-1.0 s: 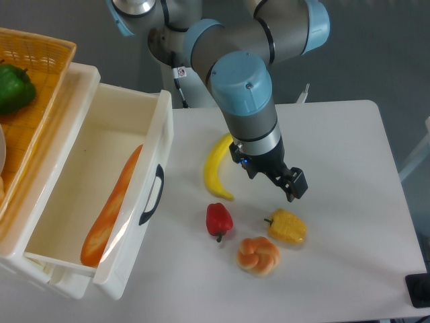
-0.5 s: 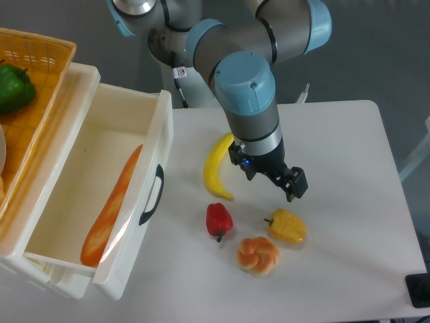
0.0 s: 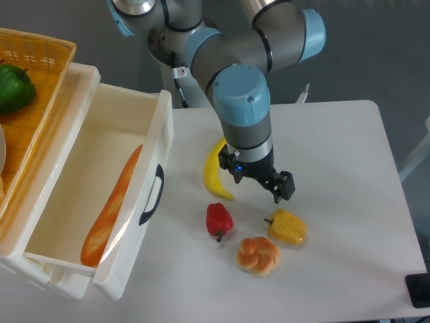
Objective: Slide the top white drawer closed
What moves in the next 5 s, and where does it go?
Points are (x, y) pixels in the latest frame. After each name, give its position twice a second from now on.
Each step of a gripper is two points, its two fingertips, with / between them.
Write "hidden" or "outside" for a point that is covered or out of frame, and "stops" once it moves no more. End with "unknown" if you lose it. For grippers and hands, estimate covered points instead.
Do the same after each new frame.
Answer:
white drawer with black handle: (105, 188) (105, 188) (105, 188) (105, 188) (105, 188) (105, 188) (105, 188) (101, 187) (93, 185) (84, 183) (75, 181)
orange baguette: (114, 206) (114, 206) (114, 206) (114, 206) (114, 206) (114, 206) (113, 206) (110, 205) (101, 203) (92, 201) (86, 200)
gripper: (277, 199)/(241, 180) (266, 205)/(230, 187) (256, 216)/(218, 205) (229, 227)/(191, 217) (223, 224)/(185, 214) (217, 221)/(179, 211) (214, 220)/(176, 208) (213, 219)/(174, 208) (205, 218)/(167, 206) (196, 217)/(158, 204) (184, 217)/(146, 204)

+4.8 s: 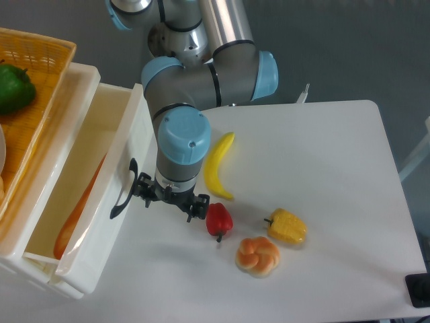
white drawer with black handle: (79, 182) (69, 179) (59, 177) (53, 175) (51, 175) stops
gripper: (189, 217)/(150, 204) (175, 217)/(137, 202) (162, 217)/(124, 200) (158, 216)/(120, 199) (156, 215)/(119, 198) (154, 215)/(116, 198) (153, 214)/(115, 197) (153, 214)/(115, 197) (157, 215)/(119, 198) (192, 220)/(153, 202) (264, 206)/(229, 185)

